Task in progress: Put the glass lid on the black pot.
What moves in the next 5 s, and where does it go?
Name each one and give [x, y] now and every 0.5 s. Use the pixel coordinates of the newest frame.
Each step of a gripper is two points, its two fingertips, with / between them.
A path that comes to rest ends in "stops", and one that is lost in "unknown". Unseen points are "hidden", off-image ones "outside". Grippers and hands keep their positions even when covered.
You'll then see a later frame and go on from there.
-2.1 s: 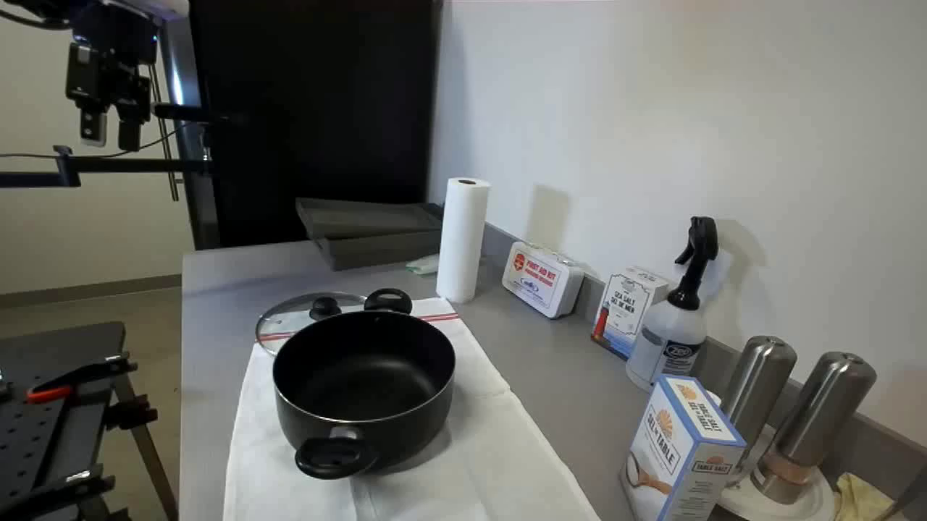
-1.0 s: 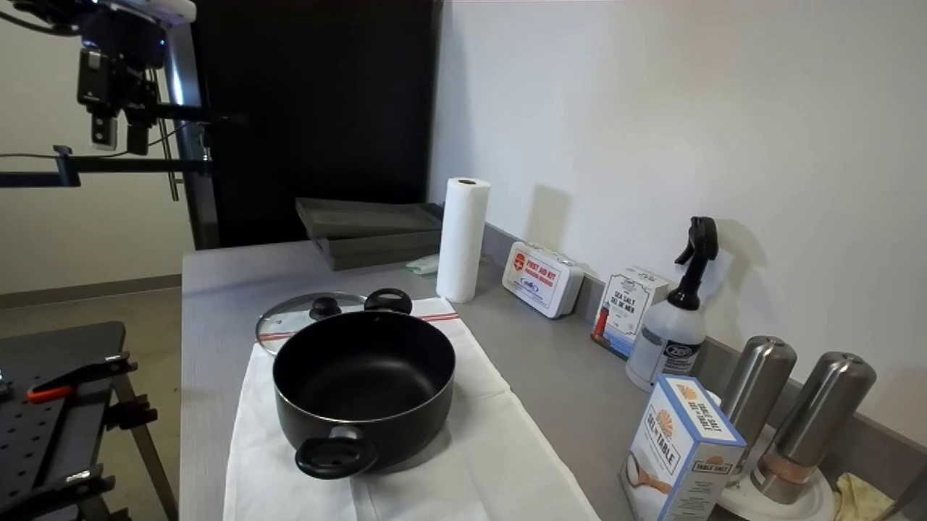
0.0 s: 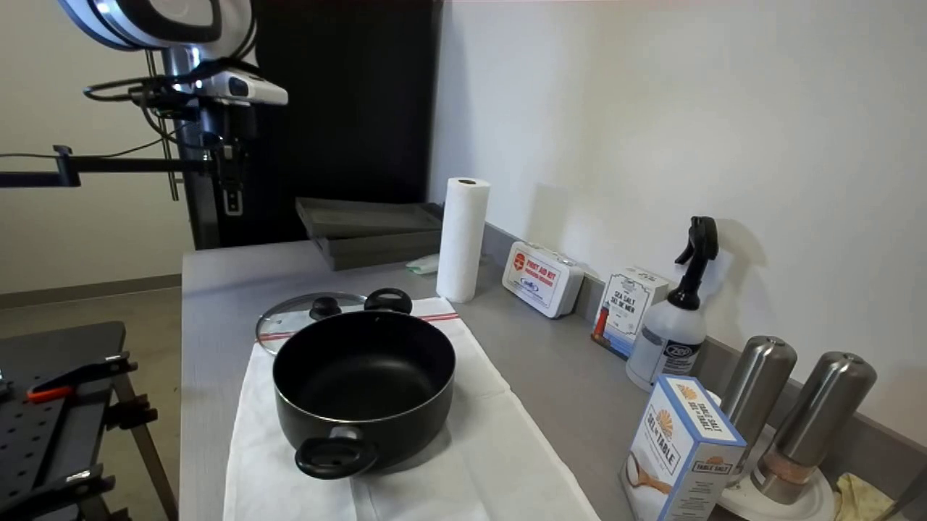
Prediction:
glass lid with black knob: [319, 326] [319, 326] [319, 326] [319, 326] [319, 326] [319, 326] [319, 326] [319, 326] [317, 324] [312, 316] [295, 284]
gripper: [236, 213]/[240, 203] [278, 249]/[276, 233] [293, 275]/[289, 257] [308, 297]/[305, 278] [324, 308]/[321, 288] [326, 311]/[325, 290] [325, 312]/[325, 291] [325, 315]/[326, 294] [325, 315]/[326, 303] [321, 308]/[321, 297] [298, 269]/[296, 259]

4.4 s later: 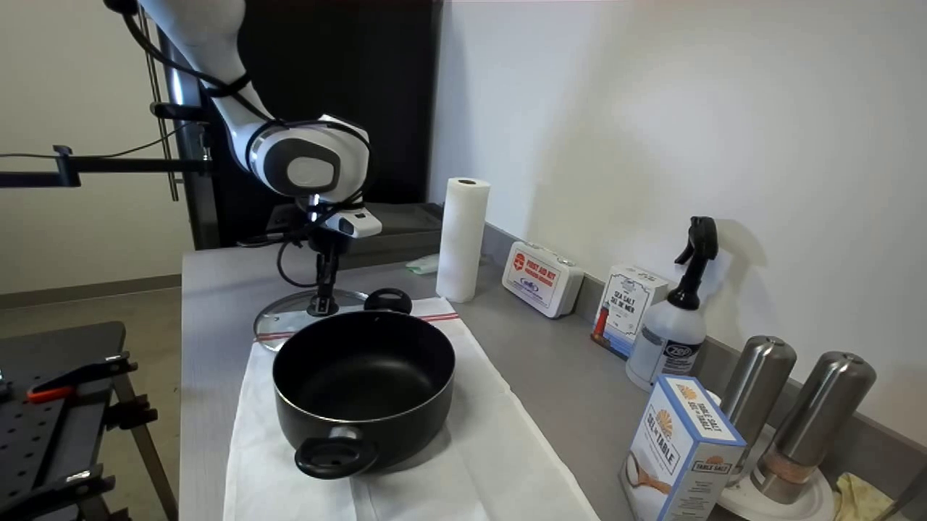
glass lid with black knob: [316, 323] [299, 291] [282, 259] [293, 261] [309, 268] [334, 300] [359, 331] [367, 340] [375, 348] stops
gripper: [323, 312]/[323, 301] [303, 277]/[301, 267] [285, 244]/[284, 235] [289, 229]/[292, 222] [309, 249]/[318, 241] [328, 279]/[342, 269] [354, 310]/[369, 297] [370, 326]/[384, 310] [372, 334]/[386, 318] stops

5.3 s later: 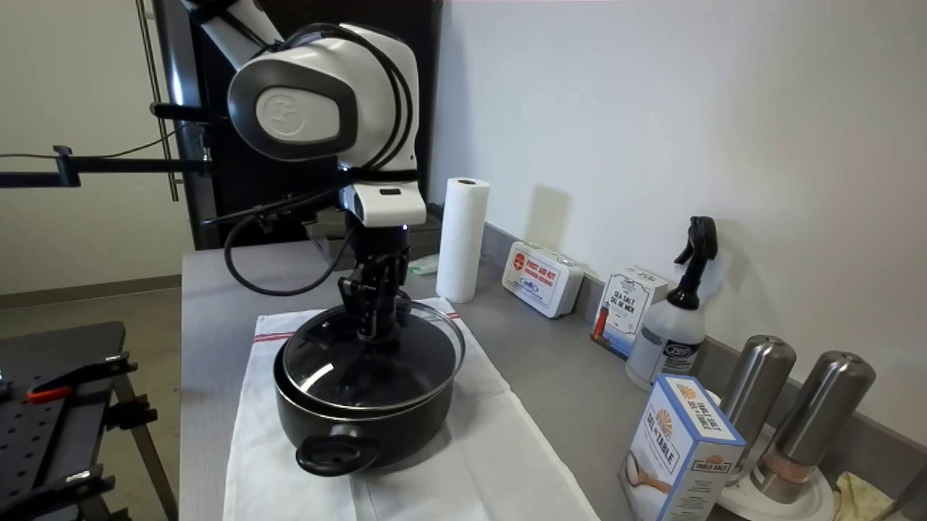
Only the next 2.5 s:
gripper: [369, 337]/[387, 320] [368, 340]/[386, 323] [358, 342]/[378, 325] [356, 341]/[374, 325] [354, 338]/[371, 323] [346, 339]/[375, 313]

